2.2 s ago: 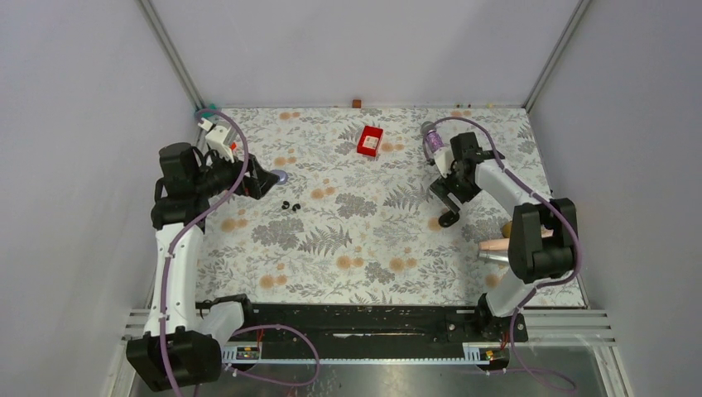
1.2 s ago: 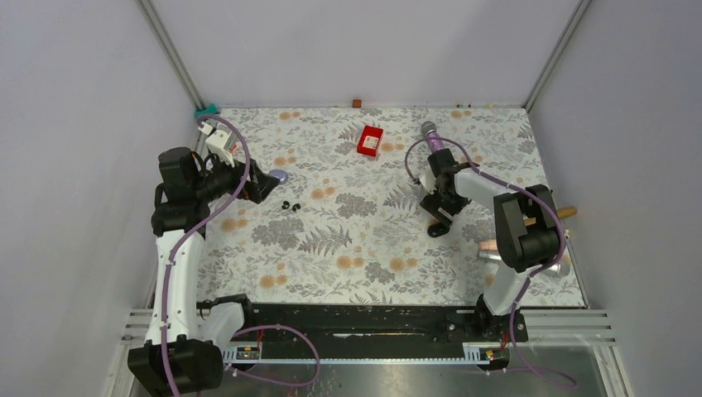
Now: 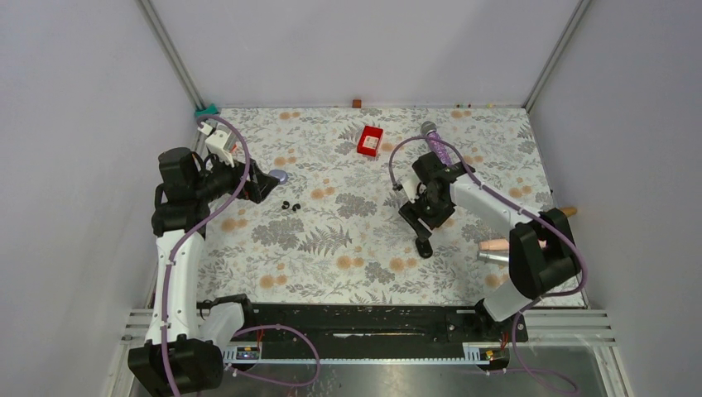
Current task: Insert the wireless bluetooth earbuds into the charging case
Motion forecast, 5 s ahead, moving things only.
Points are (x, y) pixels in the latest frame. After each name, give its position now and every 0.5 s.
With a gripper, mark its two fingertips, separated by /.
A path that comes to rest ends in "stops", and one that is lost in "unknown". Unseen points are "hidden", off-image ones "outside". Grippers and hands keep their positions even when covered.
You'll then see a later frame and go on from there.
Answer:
black charging case: (423, 248) (423, 248) (423, 248) (417, 251) (412, 248) (411, 247) (406, 237) (391, 211) (377, 189) (368, 196) (357, 201)
robot's left gripper: (253, 167)/(279, 178) (253, 167)/(279, 178) (253, 167)/(278, 178) (254, 167)/(279, 177) (271, 162)/(295, 168) (298, 159)/(320, 164) (299, 162)/(321, 166) (306, 172)/(326, 172) (326, 181)/(340, 181) (345, 189)/(356, 192) (353, 197)/(363, 200)
robot's right gripper: (422, 240)/(437, 225) (420, 248)/(432, 242) (422, 248)/(434, 243) (414, 256)/(424, 250) (405, 233)/(411, 228) (411, 248)/(426, 232) (413, 255)/(426, 242) (408, 238)/(417, 228) (379, 198)/(388, 185) (376, 203)/(384, 189) (368, 212)/(375, 198)

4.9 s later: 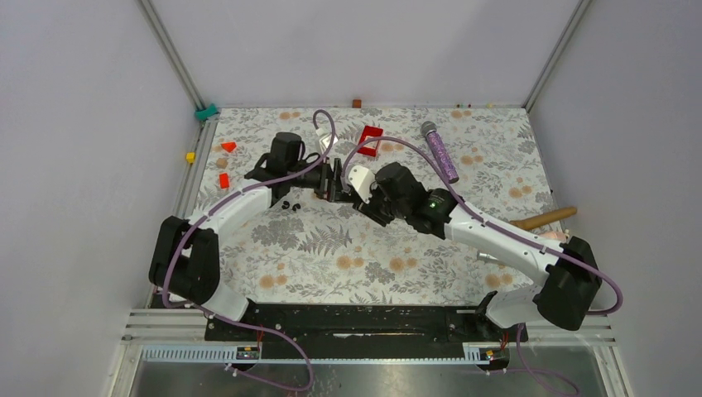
black charging case: (358, 201) (352, 203) (348, 204) (351, 208) (363, 221) (370, 232) (370, 233) (371, 235) (371, 235) (371, 225) (376, 204)
robot's left gripper: (352, 196)/(362, 199) (361, 205)/(366, 208) (363, 207)/(365, 208) (360, 208)/(362, 211) (361, 215)/(362, 218) (366, 232)/(366, 237) (366, 233)/(366, 238) (368, 235)/(367, 240) (368, 235)/(367, 240) (358, 211)/(361, 239) (334, 157)/(349, 194)
robot's right gripper: (369, 211)/(376, 197) (365, 213)/(372, 198) (366, 213)/(372, 198) (371, 223)/(383, 190) (370, 232)/(377, 209) (372, 235)/(374, 217) (373, 240)/(374, 227) (373, 238)/(373, 229) (373, 236)/(373, 231) (379, 229)/(379, 223) (387, 193)/(390, 184)

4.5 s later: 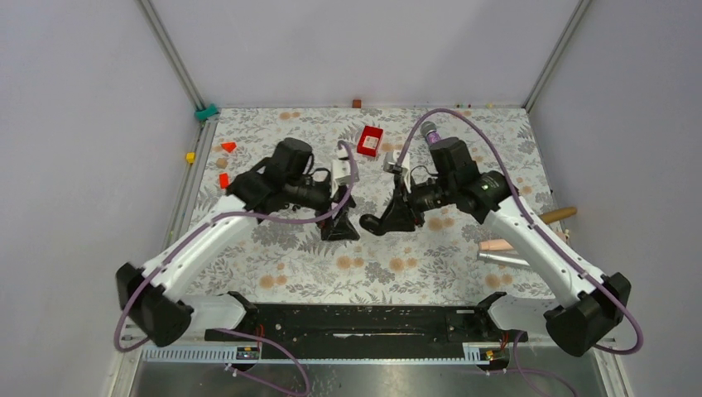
black charging case: (371, 224) (376, 203) (375, 194) (369, 205) (368, 205) (368, 205) (369, 205) (371, 204) (373, 204) (370, 203) (346, 187)
robot's left gripper: (356, 207)/(360, 237) (335, 159)/(350, 196) (359, 194)/(360, 227) (372, 213)/(367, 236) (373, 216)/(371, 227) (375, 215)/(374, 223) (375, 215)/(375, 221) (376, 215)/(375, 221) (375, 215)/(374, 221) (373, 216)/(372, 222) (349, 193)/(349, 200)
robot's right gripper: (380, 228)/(380, 221) (387, 192)/(390, 183) (383, 199)/(386, 191) (375, 211)/(376, 204) (374, 211)/(375, 204) (375, 212)/(375, 205) (375, 212)/(376, 205) (379, 210)/(382, 197) (382, 204)/(387, 188) (385, 203)/(395, 177) (376, 180)/(391, 158)

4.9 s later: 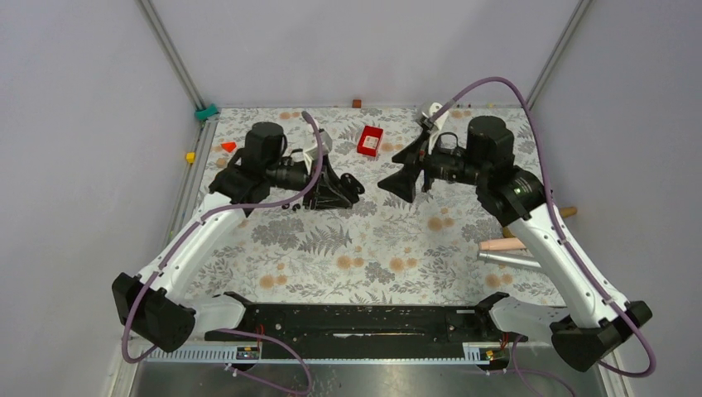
black charging case: (351, 188) (306, 182) (270, 179) (268, 185) stops
black earbud: (296, 206) (296, 206) (296, 206) (296, 206) (296, 206) (296, 206) (296, 206) (303, 206) (361, 197) (394, 196) (396, 198)
robot's left gripper: (353, 197)/(353, 203) (301, 171)/(303, 178) (276, 187)/(279, 193) (277, 195)/(279, 201) stops
robot's right gripper: (379, 182)/(392, 158) (347, 152)/(364, 143) (301, 167)/(316, 162) (295, 205)/(309, 200) (295, 199)/(307, 195) (293, 206)/(301, 203) (296, 206)/(299, 205) (303, 205)/(306, 203) (376, 188)/(379, 188) (397, 194)/(400, 194) (397, 202)/(405, 202)

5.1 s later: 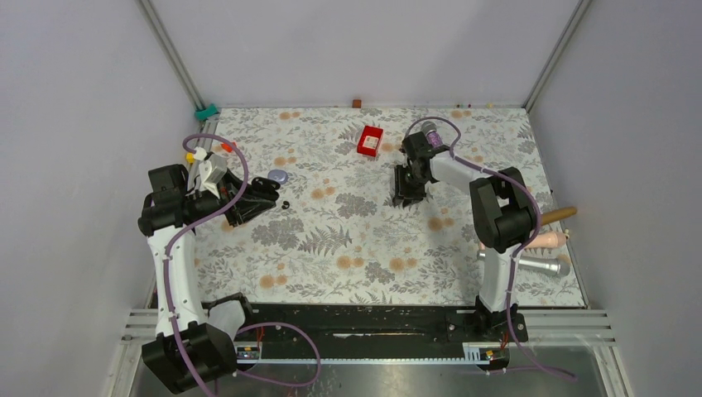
black charging case: (264, 189) (264, 189) (264, 189) (261, 190) (260, 192) (260, 192) (260, 192) (276, 196) (307, 209) stops
black earbud: (285, 205) (285, 205) (285, 205) (285, 205) (285, 205) (284, 206) (286, 208) (334, 191) (376, 215) (379, 220) (378, 223)
robot's left gripper: (273, 195)/(275, 201) (273, 194)/(275, 200) (273, 194)/(275, 201) (270, 194)/(273, 201) (270, 196)/(272, 203) (269, 197)/(272, 204) (268, 197)/(271, 203) (285, 201)/(287, 208) (314, 218)/(314, 224) stops
robot's right gripper: (395, 204)/(403, 205) (380, 181)/(394, 182) (296, 175)/(314, 168) (280, 198)/(299, 190) (276, 202)/(291, 198) (281, 204)/(288, 202) (285, 203)/(288, 202) (338, 185)/(341, 184) (382, 212)/(385, 211) (376, 223)/(381, 221) (375, 213)/(385, 209)

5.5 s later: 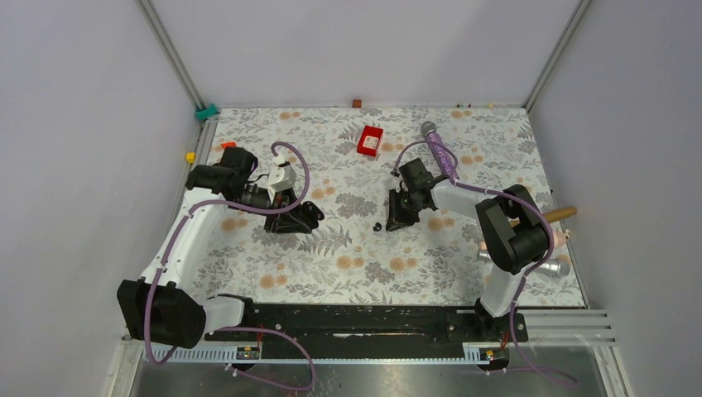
black charging case: (310, 214) (310, 215) (309, 215) (310, 215) (310, 215) (310, 215) (310, 215) (310, 215) (312, 215) (322, 216) (339, 213)
black earbud: (377, 226) (377, 226) (377, 226) (377, 226) (377, 226) (377, 226) (376, 225) (377, 215) (382, 179) (390, 170) (375, 204)
robot's left gripper: (313, 222)/(312, 229) (313, 222)/(312, 229) (313, 222)/(312, 230) (313, 222)/(312, 229) (313, 222)/(312, 229) (313, 222)/(312, 229) (313, 222)/(312, 229) (313, 222)/(312, 229) (315, 223)/(314, 230) (323, 223)/(322, 230) (339, 222)/(337, 228)
robot's right gripper: (387, 228)/(390, 229) (377, 227)/(382, 227) (375, 226)/(378, 227) (378, 208)/(381, 208) (388, 224)/(391, 224) (381, 225)/(385, 226) (377, 225)/(381, 226) (378, 224)/(379, 225) (385, 179)/(386, 179) (395, 171)/(396, 170) (377, 208)/(378, 206)

